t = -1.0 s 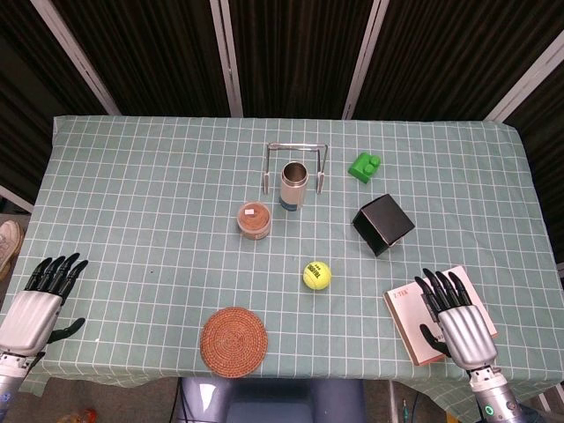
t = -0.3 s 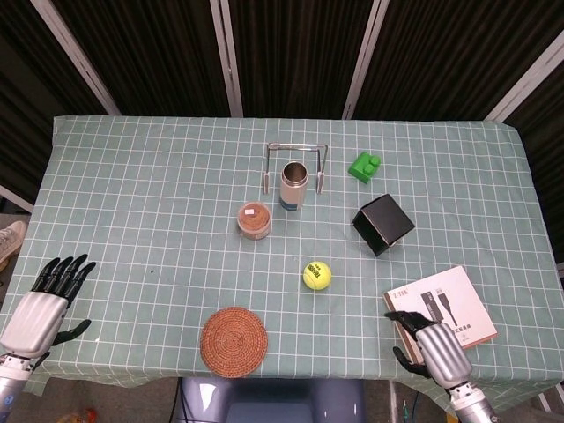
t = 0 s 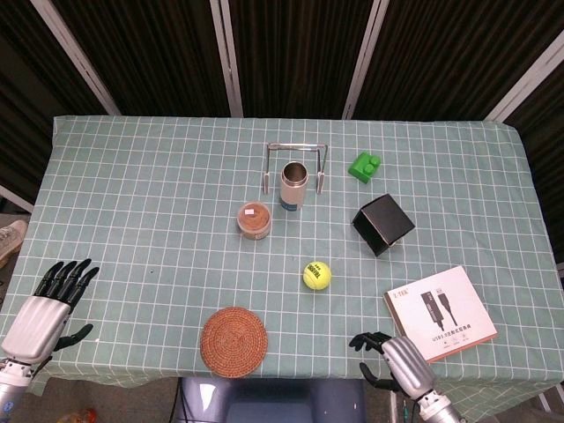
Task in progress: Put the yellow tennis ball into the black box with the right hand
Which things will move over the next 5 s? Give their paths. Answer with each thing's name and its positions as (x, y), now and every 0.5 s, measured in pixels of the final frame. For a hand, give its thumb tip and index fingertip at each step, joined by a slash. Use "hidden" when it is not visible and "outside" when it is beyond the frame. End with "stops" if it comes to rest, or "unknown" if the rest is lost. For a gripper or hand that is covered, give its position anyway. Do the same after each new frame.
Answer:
yellow tennis ball: (317, 275) (317, 275) (317, 275) (317, 275) (319, 273) (331, 265) (349, 259) (364, 251) (374, 240) (378, 229) (378, 222)
left robot hand: (92, 326)/(98, 269) (94, 323)/(100, 264) (89, 323)/(94, 263) (84, 320)/(87, 261) (83, 318)/(86, 260) (86, 317)/(90, 260) (87, 317)/(92, 259) (90, 316)/(95, 259) (93, 315)/(99, 259) (96, 315)/(102, 259) (97, 317)/(104, 261)
right robot hand: (361, 364)/(350, 345) (320, 360)/(308, 335) (297, 346)/(286, 311) (291, 330)/(282, 292) (296, 316)/(289, 277) (304, 304)/(300, 263) (317, 290)/(314, 251) (332, 280)/(329, 242) (345, 273)/(340, 235) (351, 268)/(346, 229) (351, 271)/(346, 231)

